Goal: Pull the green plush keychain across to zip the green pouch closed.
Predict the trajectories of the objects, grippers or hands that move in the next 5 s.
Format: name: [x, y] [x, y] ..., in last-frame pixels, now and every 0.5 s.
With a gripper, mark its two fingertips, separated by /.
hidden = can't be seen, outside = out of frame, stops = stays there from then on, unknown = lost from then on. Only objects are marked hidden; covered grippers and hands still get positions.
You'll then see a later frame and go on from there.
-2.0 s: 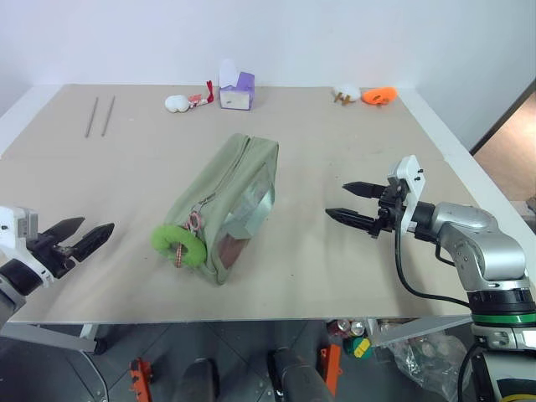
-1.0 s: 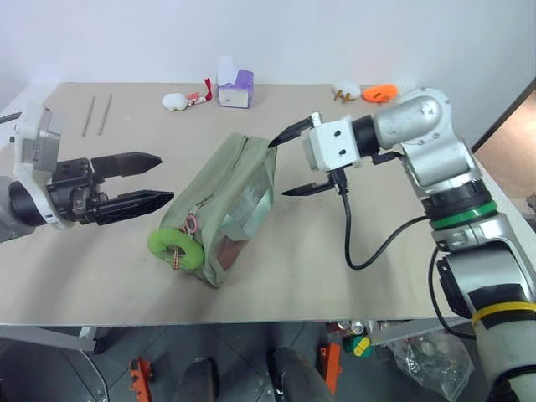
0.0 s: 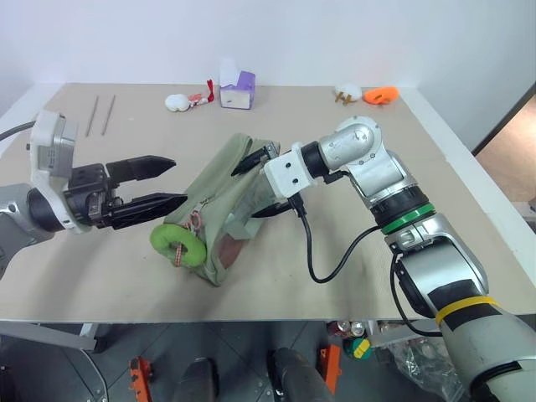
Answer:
green zip pouch: [224, 204] [224, 204] [223, 204] [224, 204] [224, 204] [247, 175] [277, 174] [253, 184] stops
green plush keychain: [178, 245] [178, 244] [175, 245] [178, 244] [173, 236] [190, 185] [210, 147] [182, 157] stops
left gripper: [177, 163]/[188, 197] [177, 162]/[188, 194] [176, 160]/[188, 193] [177, 159]/[189, 193] [177, 159]/[189, 193] [175, 161]/[189, 193] [180, 162]/[193, 193] [183, 163]/[196, 194] [181, 161]/[193, 191] [170, 148]/[183, 174] [172, 148]/[184, 174]
right gripper: [231, 175]/[250, 216] [236, 168]/[254, 209] [237, 162]/[254, 204] [240, 168]/[252, 200] [247, 180]/[250, 188] [272, 152]/[272, 161] [295, 155]/[291, 162] [264, 174]/[257, 186] [260, 158]/[252, 180] [326, 145]/[319, 178] [323, 167]/[313, 199]

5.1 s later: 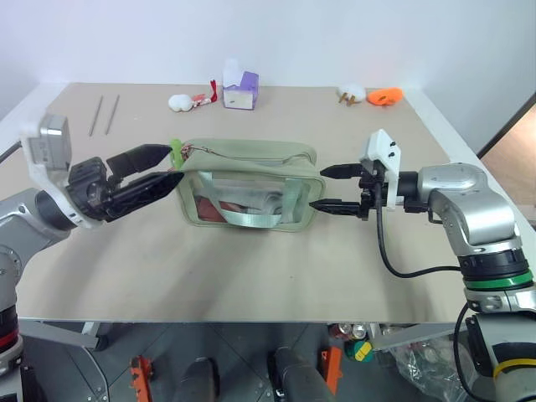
green plush keychain: [178, 158] [178, 159] [177, 159] [176, 159] [177, 159] [174, 157] [176, 136] [203, 123] [236, 134] [242, 155] [230, 184]
left gripper: [173, 148]/[184, 174] [156, 145]/[174, 160] [134, 139]/[157, 140] [149, 160]/[170, 159] [163, 170]/[180, 172] [167, 162]/[175, 164] [171, 133]/[174, 136] [197, 110]/[205, 123] [229, 107]/[243, 136] [220, 114]/[239, 147] [184, 127]/[204, 156]
right gripper: [319, 173]/[308, 204] [313, 181]/[304, 201] [308, 190]/[303, 196] stops

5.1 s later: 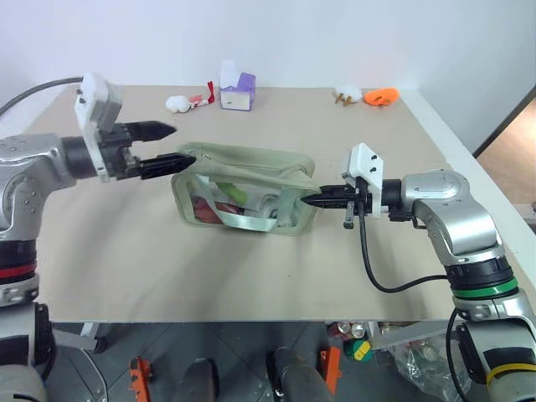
left gripper: [177, 130]/[197, 158] [176, 157]/[195, 177] [186, 174]/[199, 184] [193, 179]/[198, 184] [195, 179]/[200, 184] [197, 179]/[203, 184] [196, 179]/[201, 184] [195, 181]/[200, 185] stops
right gripper: [305, 193]/[300, 199] [305, 193]/[300, 199] [307, 192]/[300, 203] [327, 155]/[313, 180] [324, 92]/[304, 131] [272, 95]/[259, 124] [258, 136]/[257, 144] [251, 169]/[255, 176] [242, 181]/[253, 192] [227, 171]/[249, 202] [220, 182]/[238, 205]

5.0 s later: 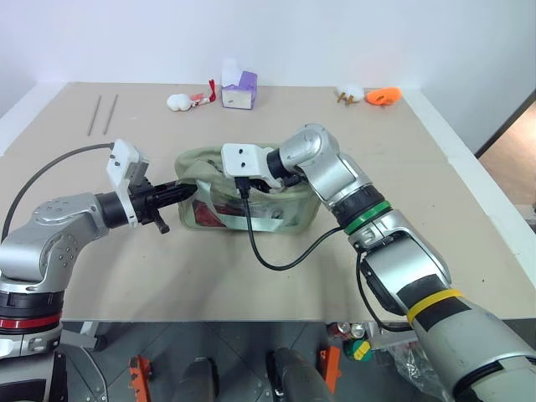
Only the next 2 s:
green zip pouch: [247, 188] [250, 182] [252, 180] [258, 183] [264, 187]
green plush keychain: hidden [234, 170] [245, 151] [302, 155] [370, 166]
left gripper: [193, 183]/[198, 188] [194, 182]/[199, 187] [198, 180]/[203, 184] [203, 181]/[208, 185] [209, 183]/[214, 187]
right gripper: [220, 182]/[238, 205] [227, 174]/[232, 180] [249, 144]/[252, 151] [305, 149]/[308, 155] [369, 163]/[371, 168]

